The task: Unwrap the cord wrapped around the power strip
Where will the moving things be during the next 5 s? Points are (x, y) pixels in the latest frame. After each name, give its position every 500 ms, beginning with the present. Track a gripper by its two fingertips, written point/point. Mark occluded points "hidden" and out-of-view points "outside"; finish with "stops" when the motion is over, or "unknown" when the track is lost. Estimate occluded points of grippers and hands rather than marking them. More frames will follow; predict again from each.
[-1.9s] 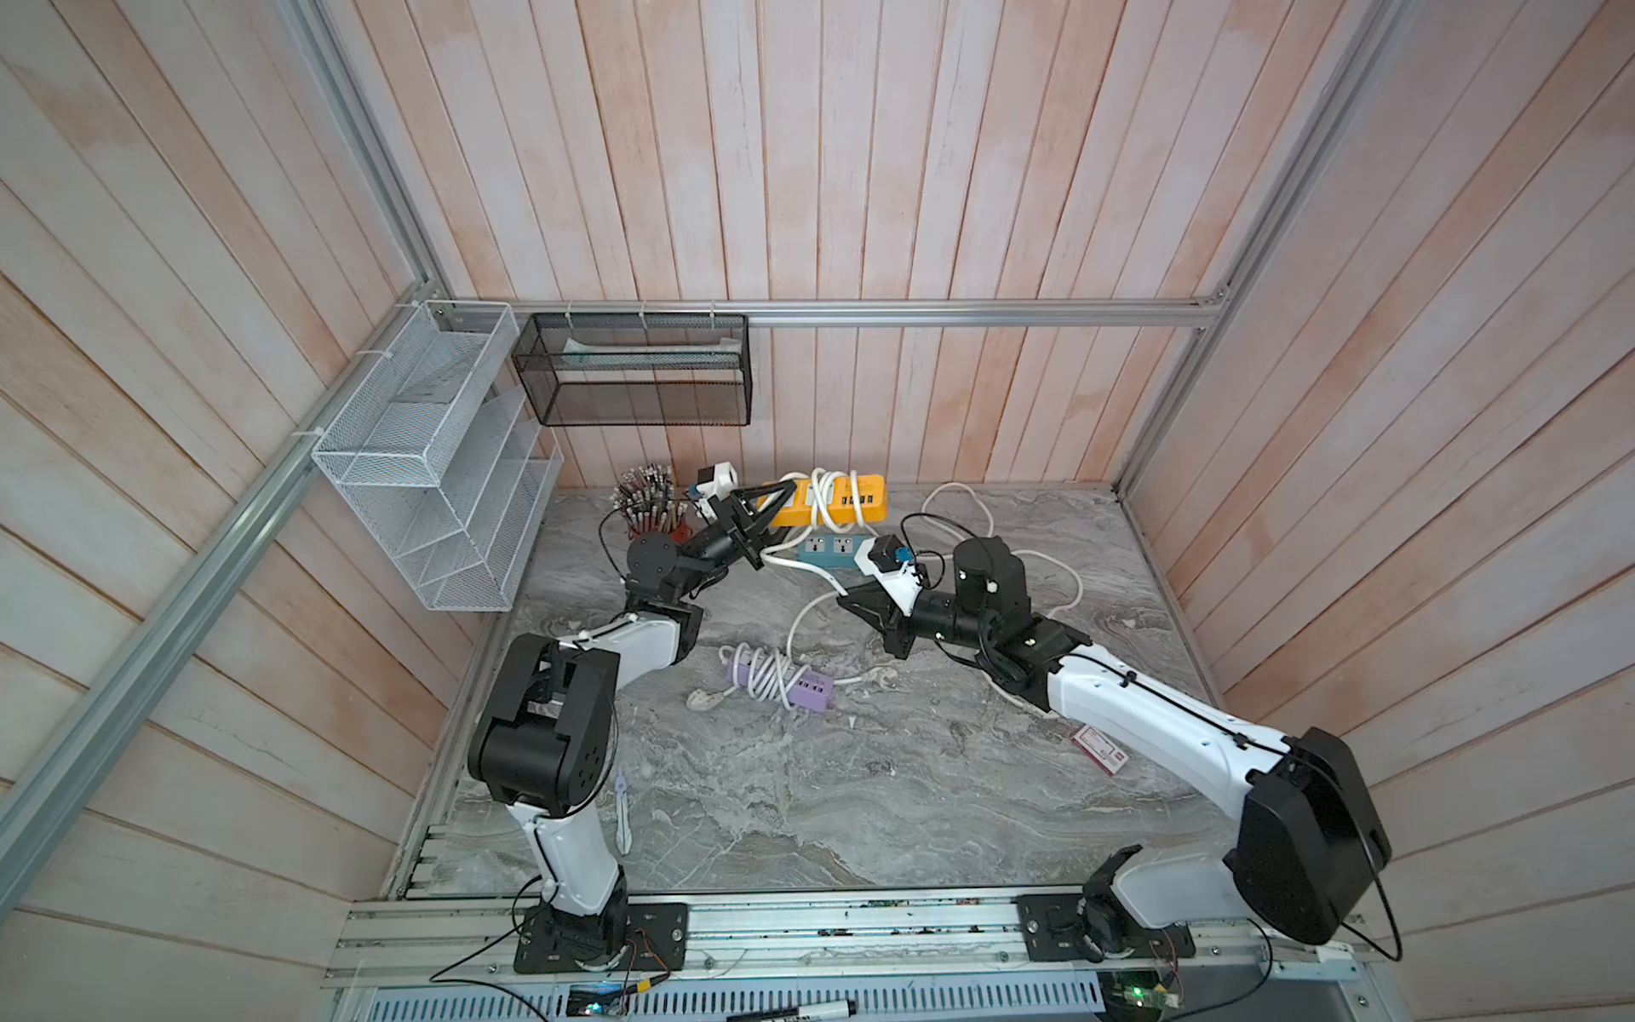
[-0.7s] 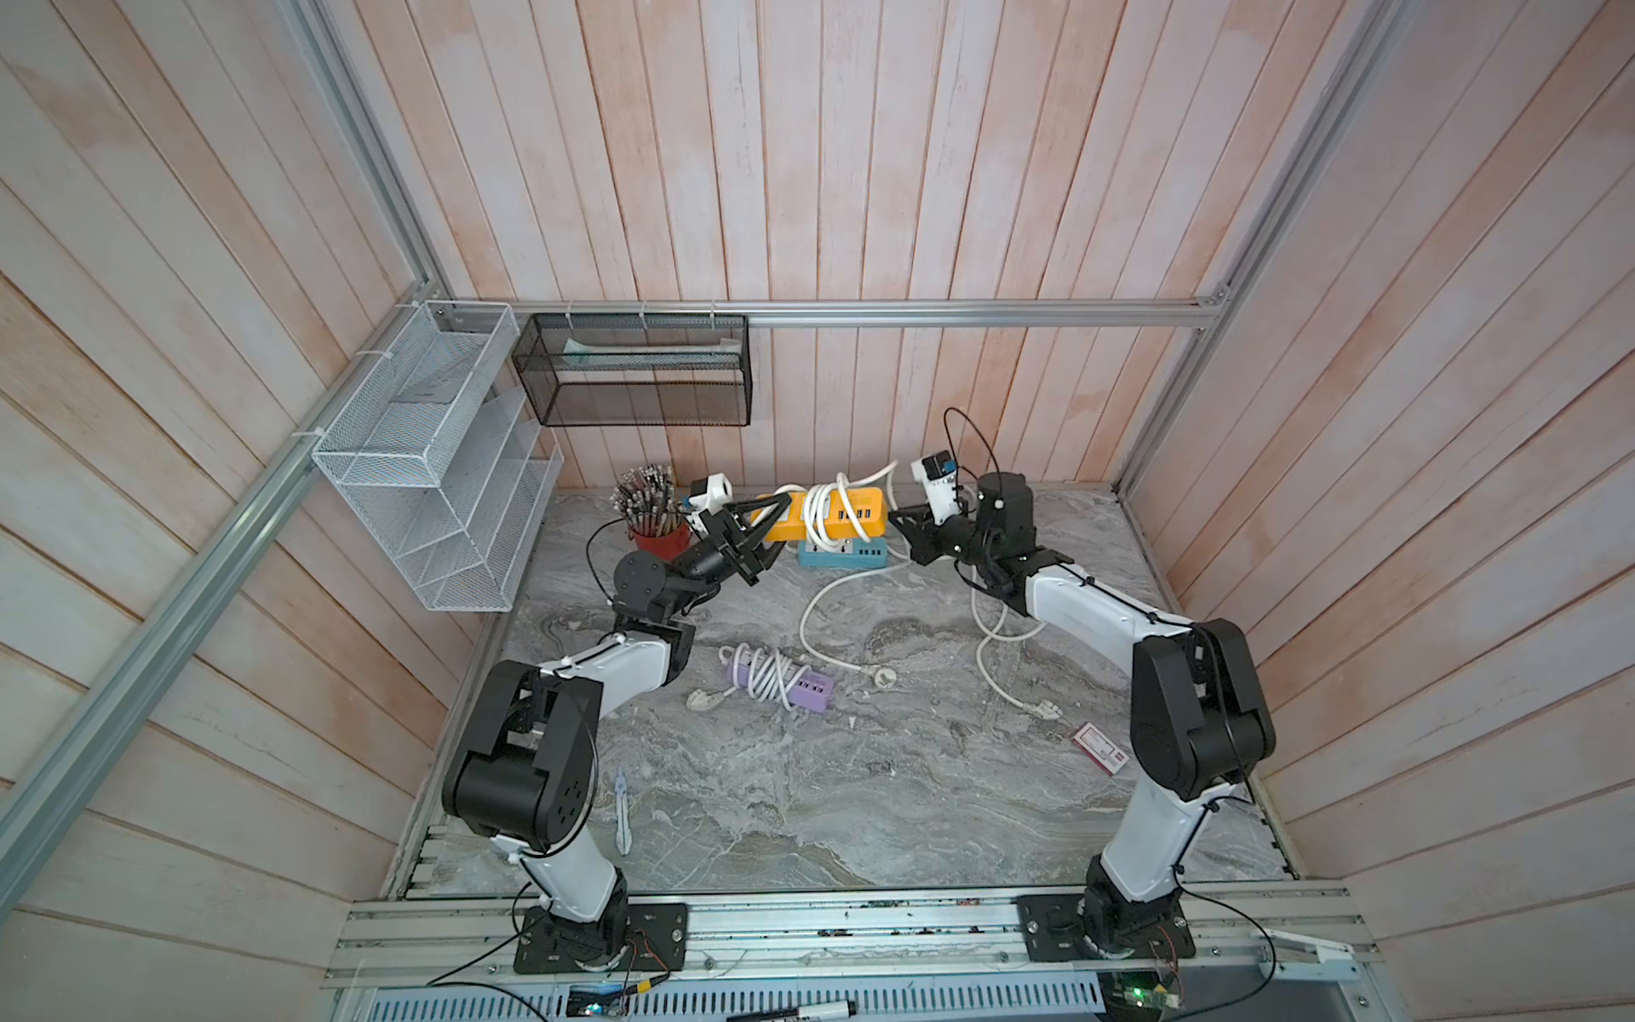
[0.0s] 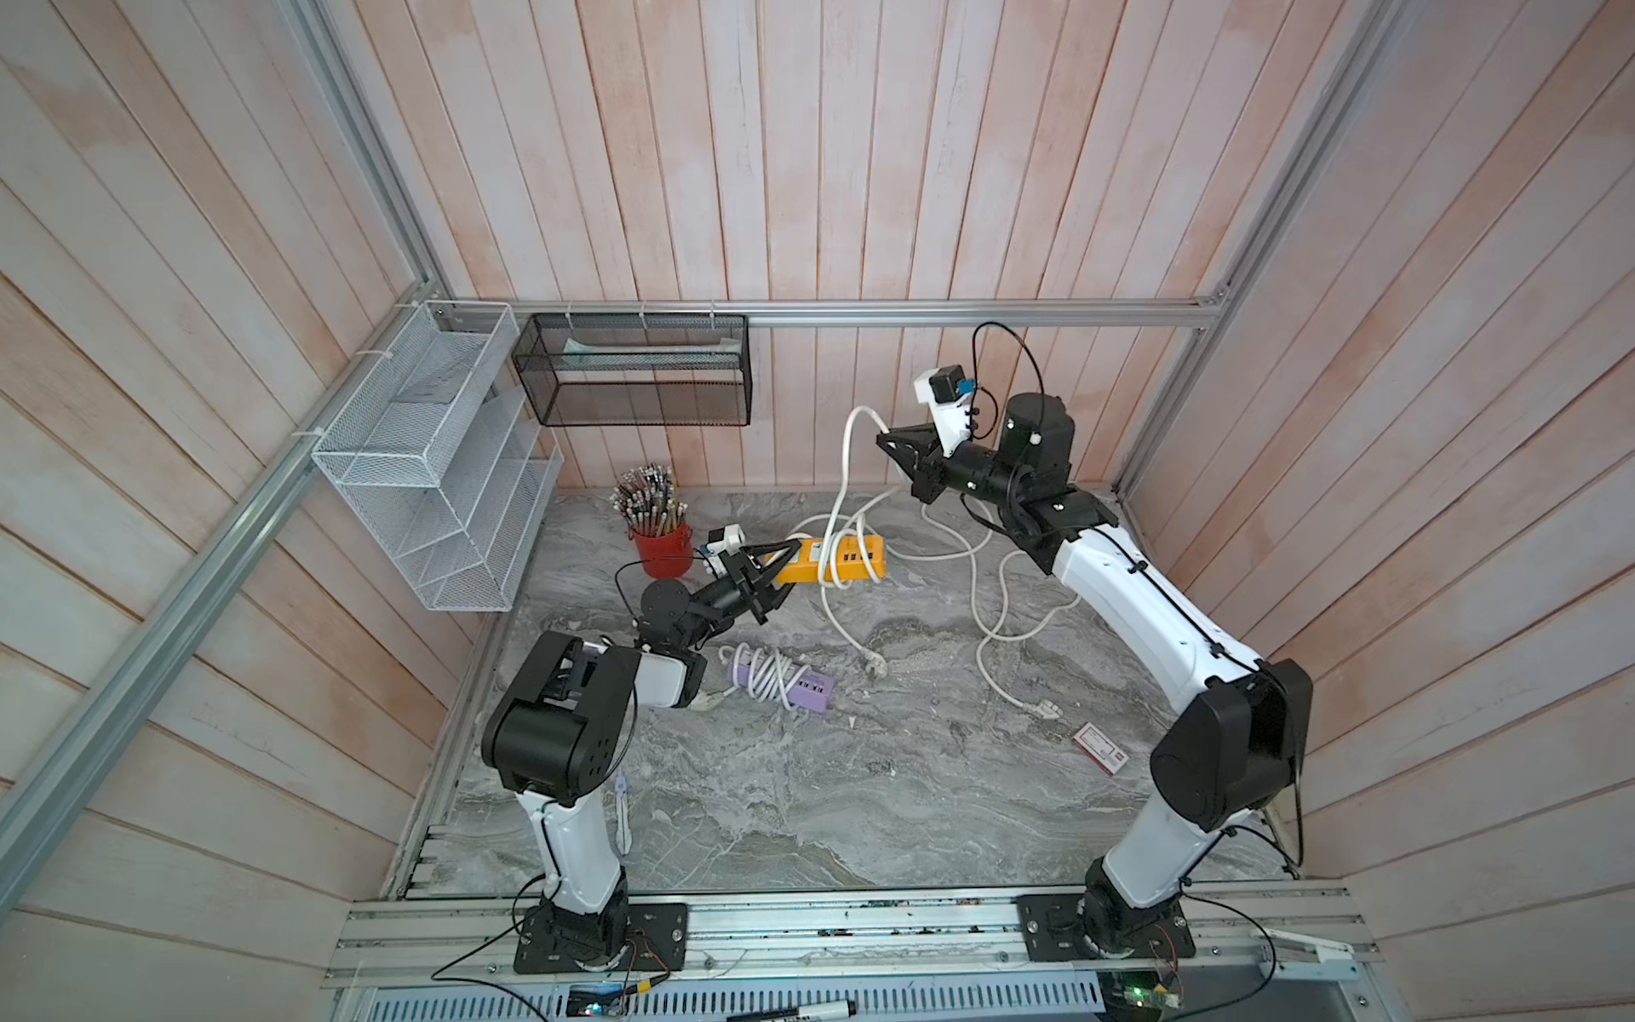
orange power strip: (830, 560) (814, 520) (801, 498) (790, 480) (810, 527) (814, 544) (808, 539) (801, 512) (754, 479) (695, 456) (680, 455)
white cord of orange power strip: (848, 529) (826, 549) (830, 540) (835, 532) (870, 523) (890, 504) (895, 529) (869, 553) stops
robot's left gripper: (806, 559)/(800, 544) (786, 515)/(779, 502) (772, 493)/(763, 479) (764, 481)/(754, 468) (785, 529)/(776, 515) (792, 547)/(784, 533) (788, 548)/(781, 533) (782, 509)/(773, 495) (723, 479)/(712, 467) (662, 457)/(649, 446) (645, 463)/(632, 452)
robot's right gripper: (876, 439)/(878, 436) (851, 539)/(853, 535) (878, 601)/(880, 599) (908, 568)/(911, 567) (918, 457)/(920, 456) (923, 401)/(926, 399) (947, 389)/(950, 386) (918, 524)/(920, 521) (958, 586)/(961, 586) (1005, 623)/(1008, 625) (1036, 610)/(1047, 616)

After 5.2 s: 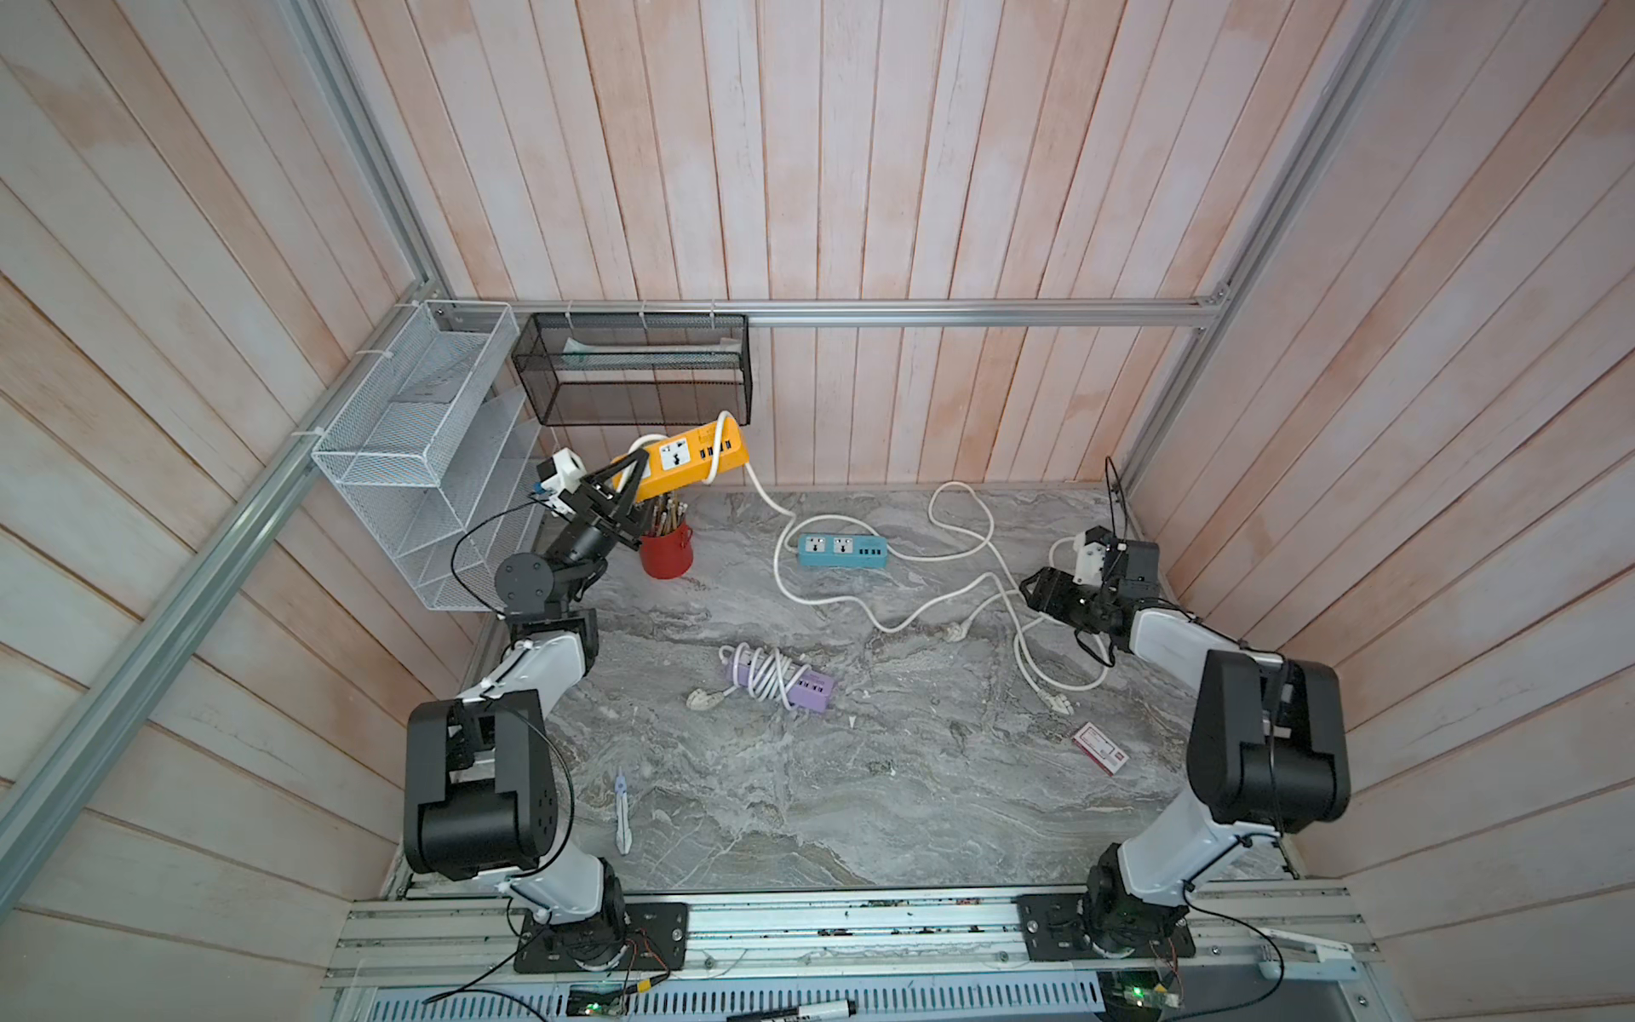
orange power strip: (682, 457) (754, 470) (780, 485) (806, 499) (833, 514) (815, 514) (815, 501) (818, 516) (823, 529) stops
white cord of orange power strip: (869, 562) (881, 588) (892, 591) (904, 594) (915, 598) (925, 616) stops
robot's left gripper: (659, 465)/(646, 454) (729, 471)/(719, 459) (789, 490)/(780, 477) (807, 497)/(798, 484) (806, 511)/(797, 498) (792, 512)/(783, 499) (782, 477)/(772, 466) (792, 524)/(783, 511) (795, 532)/(788, 518) (807, 528)/(800, 515) (809, 528)/(802, 516)
robot's right gripper: (1021, 584)/(1055, 599) (929, 527)/(975, 503) (857, 518)/(896, 483) (852, 492)/(864, 483) (872, 483)/(875, 481) (881, 510)/(884, 507) (892, 572)/(895, 570) (900, 524)/(911, 521) (937, 543)/(971, 536) (893, 529)/(907, 536) (869, 518)/(875, 529)

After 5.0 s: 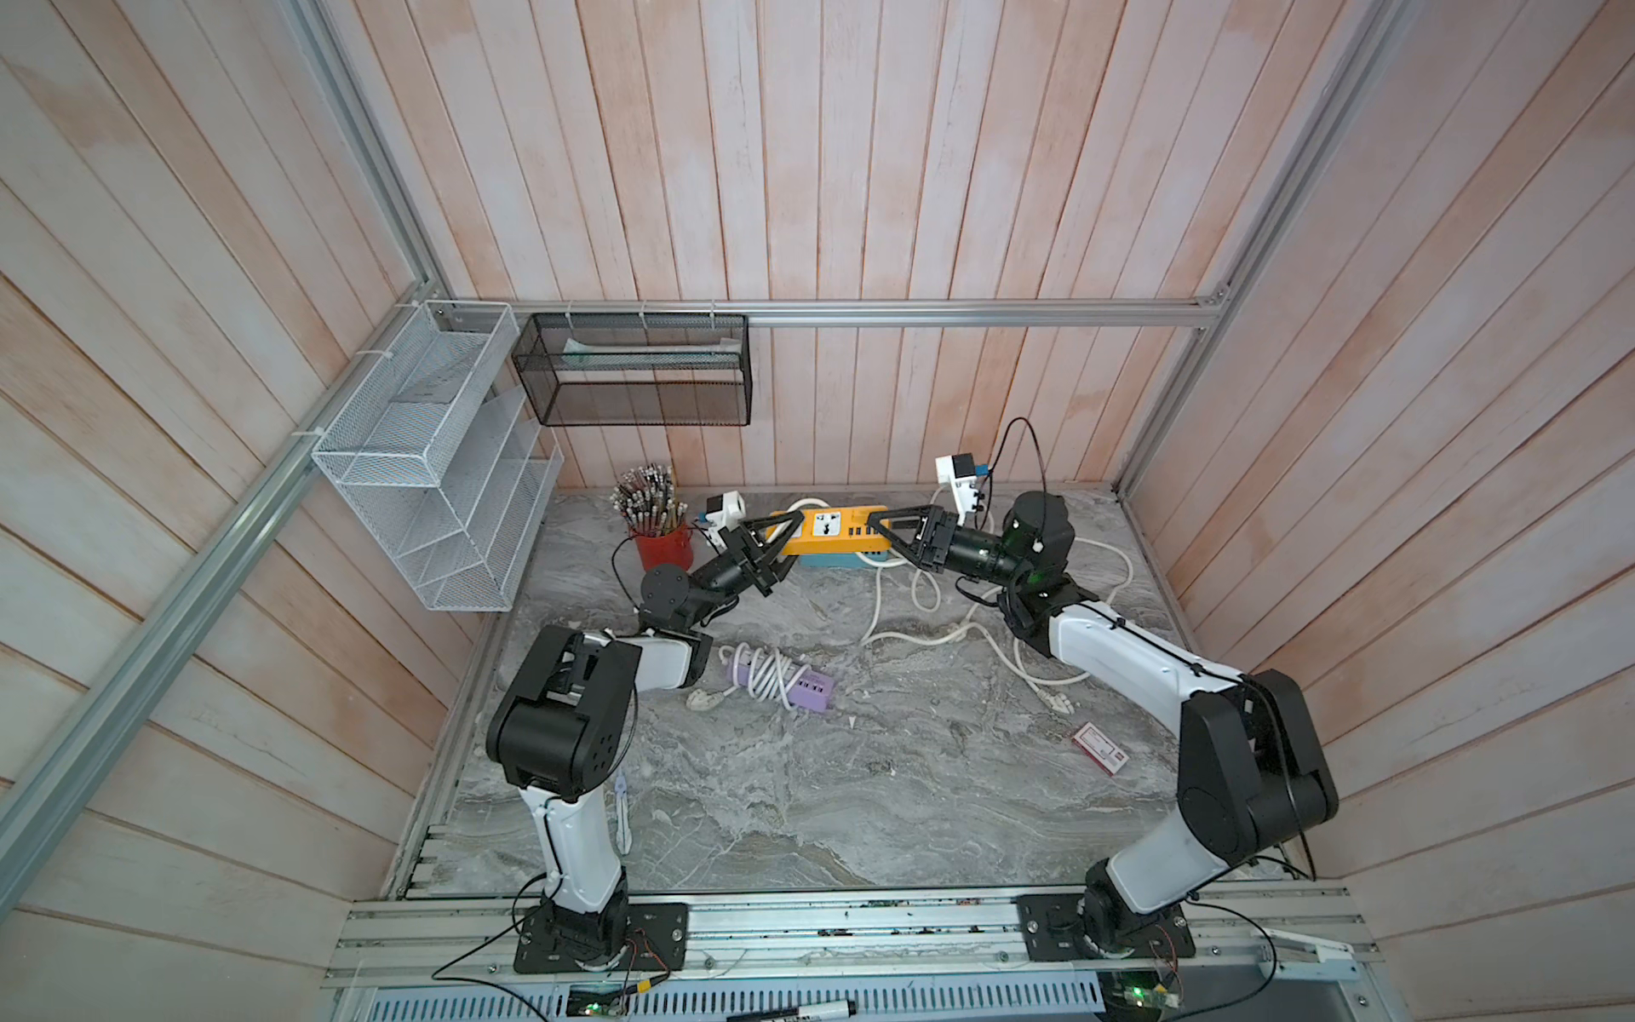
orange power strip: (830, 529) (830, 531) (833, 539) (871, 526) (848, 585) (858, 560) (818, 578) (799, 593) (815, 603) (805, 616) (805, 616)
white cord of orange power strip: (932, 608) (932, 608) (932, 608) (940, 608) (940, 621) (940, 616) (929, 618) (923, 621) (925, 618) (915, 639) (912, 639)
robot's left gripper: (809, 528)/(802, 516) (808, 527)/(802, 518) (798, 540)/(786, 507) (765, 532)/(761, 502) (754, 525)/(753, 497) stops
robot's right gripper: (869, 518)/(875, 529) (867, 525)/(869, 532) (875, 536)/(879, 540) (907, 526)/(912, 531) (878, 580)/(885, 587) (891, 558)/(895, 567) (840, 576)/(846, 584) (815, 586)/(826, 598) (849, 549)/(868, 558) (893, 580)/(914, 591) (877, 623)/(900, 632)

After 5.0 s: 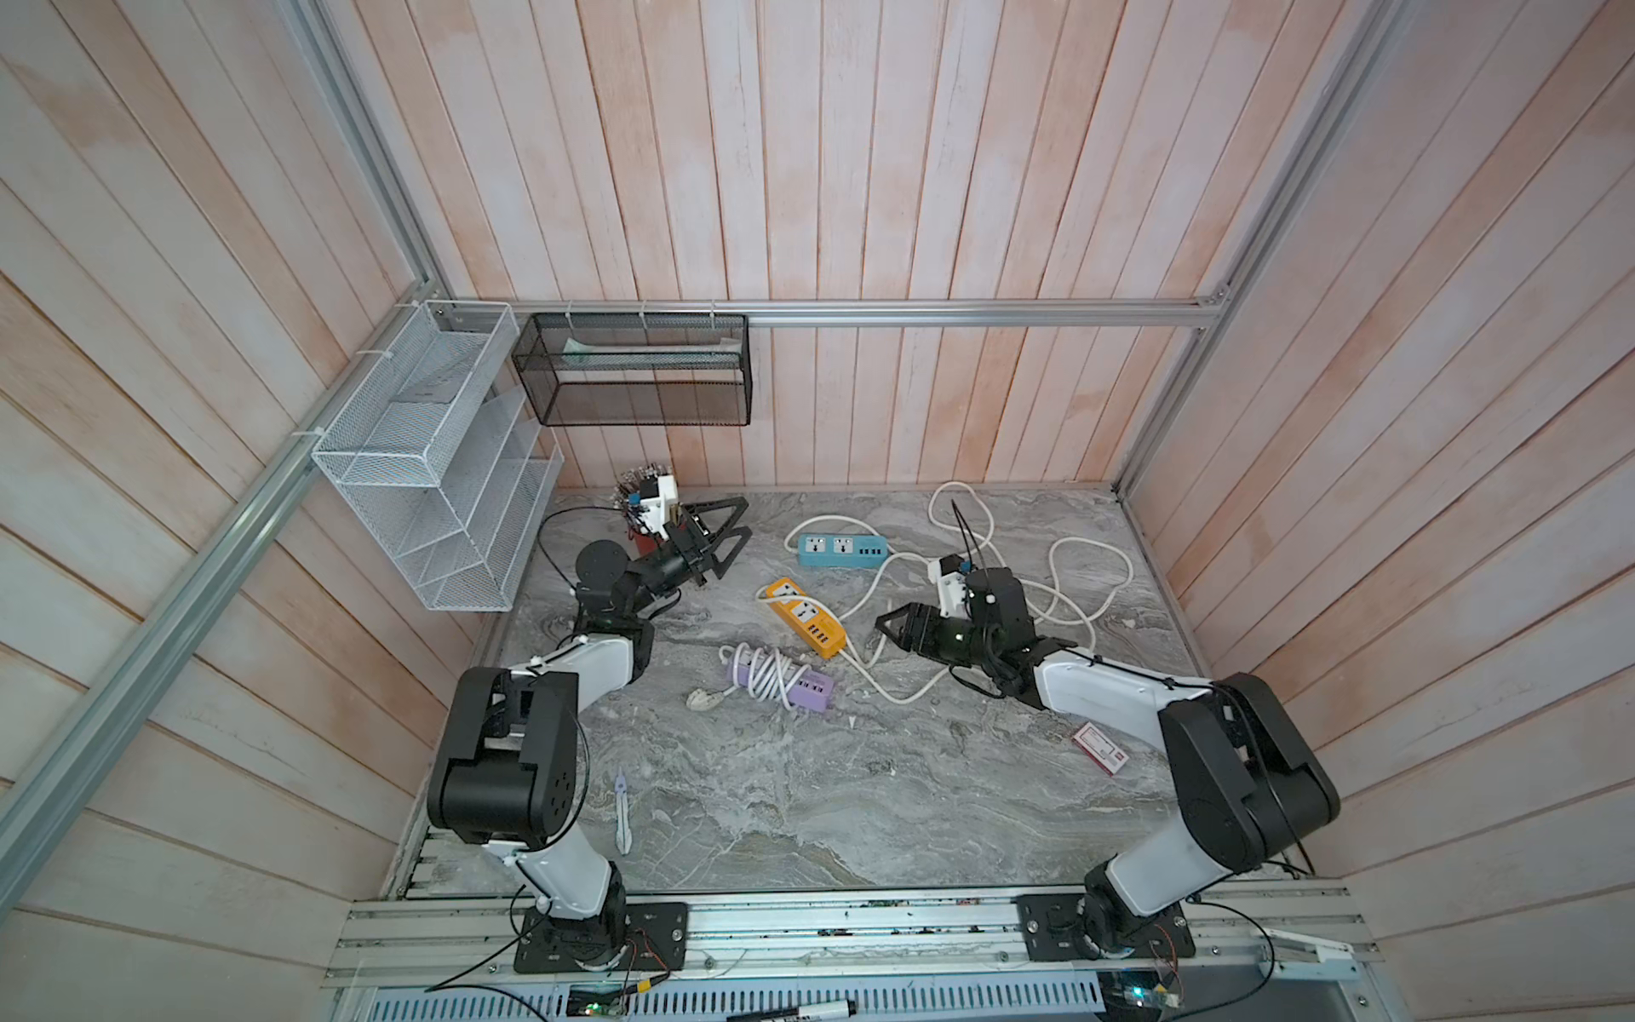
orange power strip: (805, 616) (805, 613) (868, 597) (874, 597) (874, 594) (874, 573) stops
white cord of orange power strip: (912, 639) (920, 631) (931, 631) (935, 644) (941, 634) (945, 598) (950, 579) (950, 580) stops
robot's left gripper: (749, 529)/(746, 503) (748, 530)/(745, 504) (748, 531)/(745, 506) (749, 535)/(744, 509) (747, 532)/(743, 507) (747, 532)/(742, 506) (742, 531)/(739, 505) (734, 528)/(738, 505) (726, 481)/(737, 465) (729, 447)/(750, 450) (705, 437)/(736, 445)
robot's right gripper: (877, 623)/(900, 632) (896, 555)/(898, 555) (937, 545)/(939, 546) (902, 691)/(905, 692) (974, 682)/(977, 684) (984, 610)/(986, 612) (991, 575)/(1009, 590) (987, 571)/(1026, 596) (977, 551)/(1021, 562) (910, 576)/(951, 576) (842, 642)/(880, 643)

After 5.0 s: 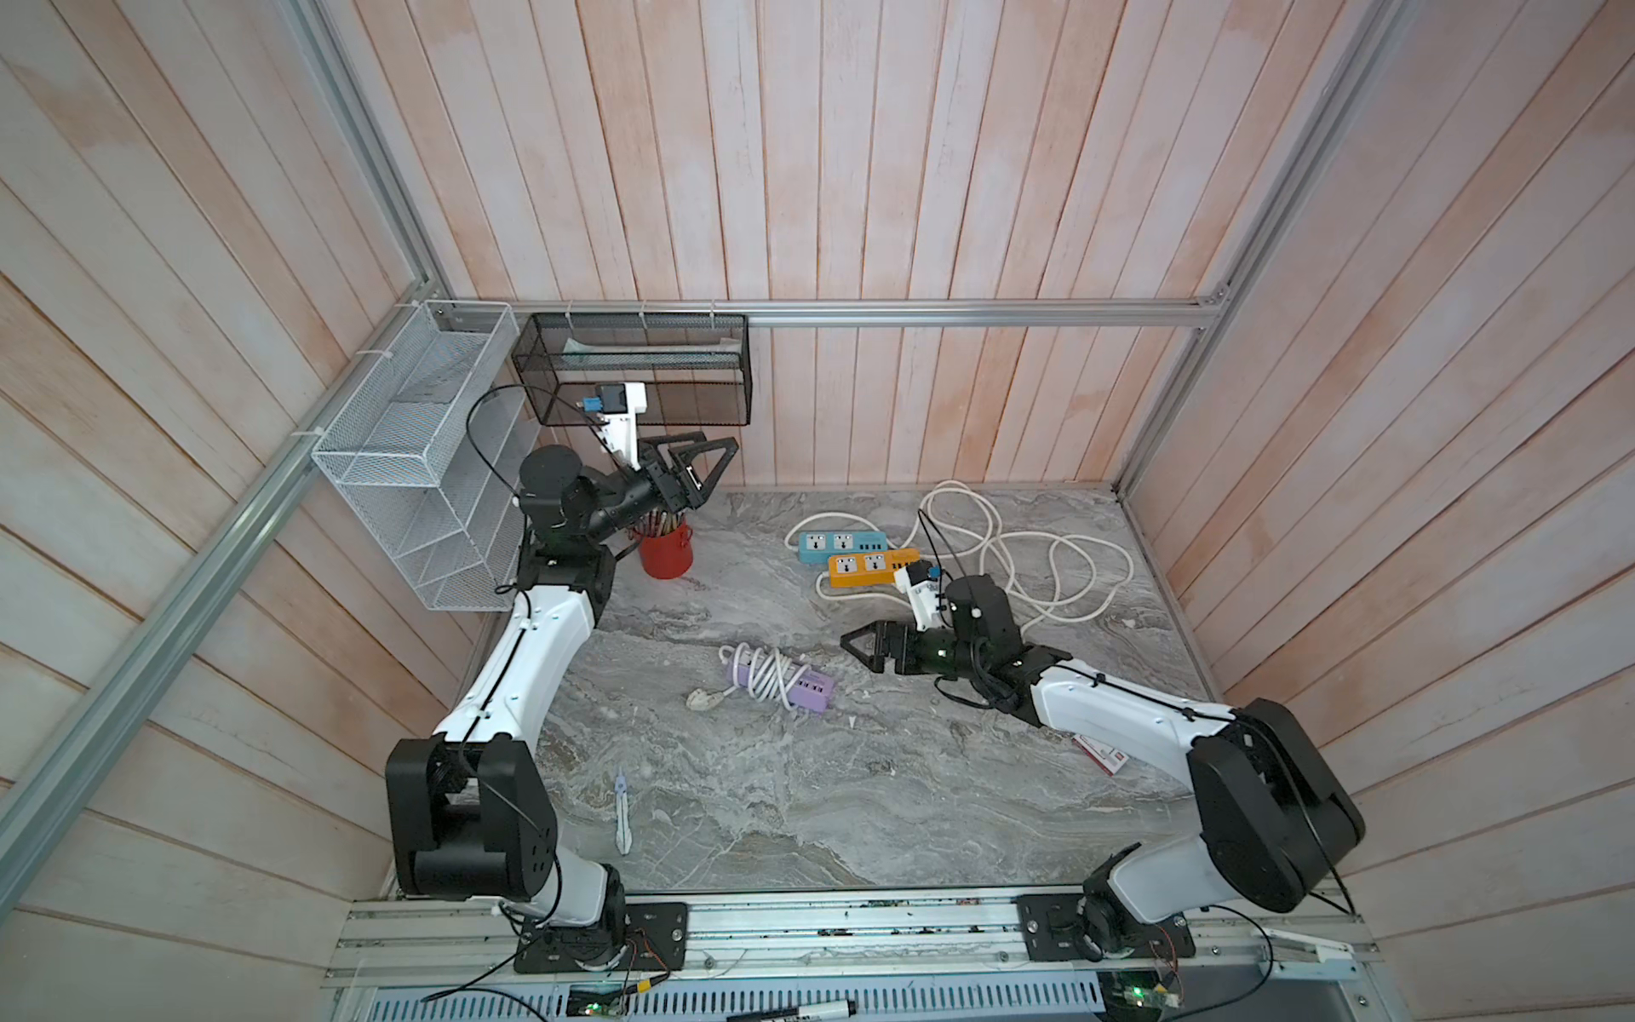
robot's left gripper: (705, 437)/(736, 445) (699, 445)/(731, 452) (687, 459)/(737, 478) (662, 451)/(722, 472) stops
robot's right gripper: (842, 642)/(880, 643) (827, 668)/(866, 670) (830, 678)/(873, 676) (835, 682)/(884, 667) (837, 697)/(867, 716) (823, 683)/(842, 719) (822, 688)/(838, 730) (813, 676)/(819, 715) (817, 678)/(818, 709) (813, 677)/(814, 701) (813, 676)/(813, 691)

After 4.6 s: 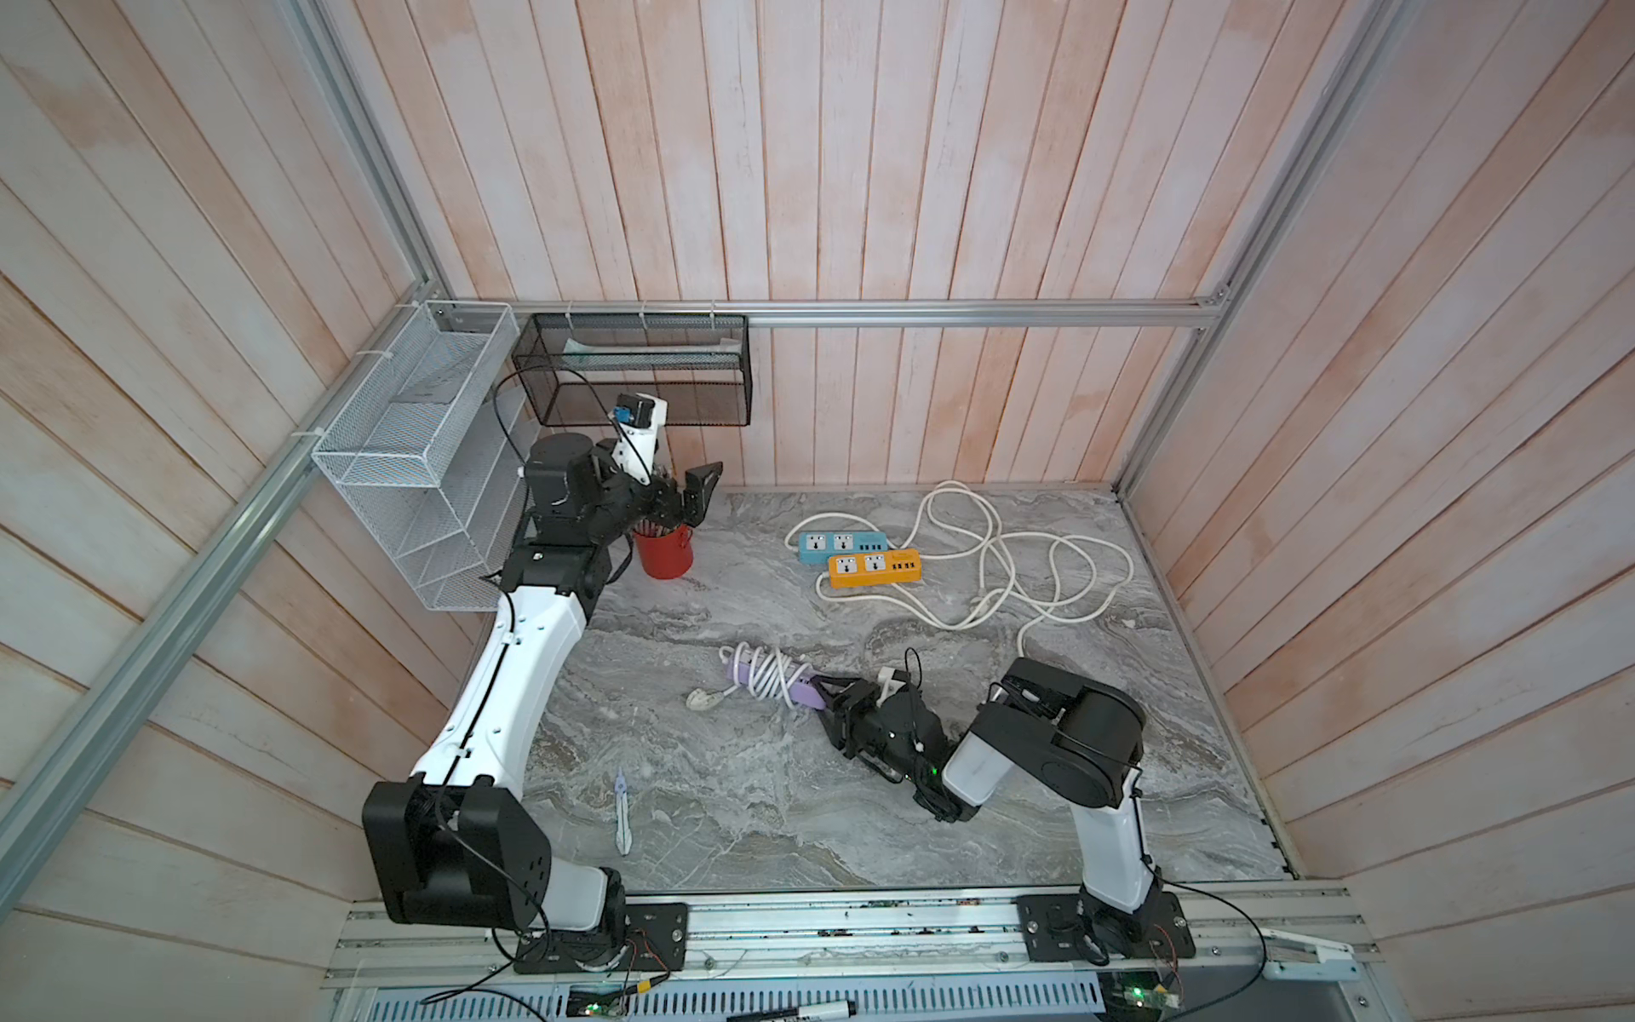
purple power strip with white cord: (779, 677) (775, 675) (773, 666) (768, 652) (768, 635) (773, 613) (785, 582) (820, 558) (865, 559) (891, 558) (889, 555)
robot's left gripper: (662, 445)/(722, 468) (661, 444)/(722, 468) (658, 443)/(720, 467) (657, 443)/(718, 467) (655, 442)/(715, 465) (655, 443)/(715, 465) (651, 442)/(711, 463) (656, 462)/(717, 479) (714, 525)/(773, 548) (749, 560)/(806, 591) (757, 567)/(813, 600)
robot's right gripper: (813, 679)/(814, 700) (813, 674)/(813, 689) (815, 661)/(818, 674) (805, 647)/(806, 658) (813, 620)/(814, 629) (814, 607)/(813, 616) (825, 579)/(822, 589) (878, 568)/(875, 580) (935, 556)/(930, 568) stops

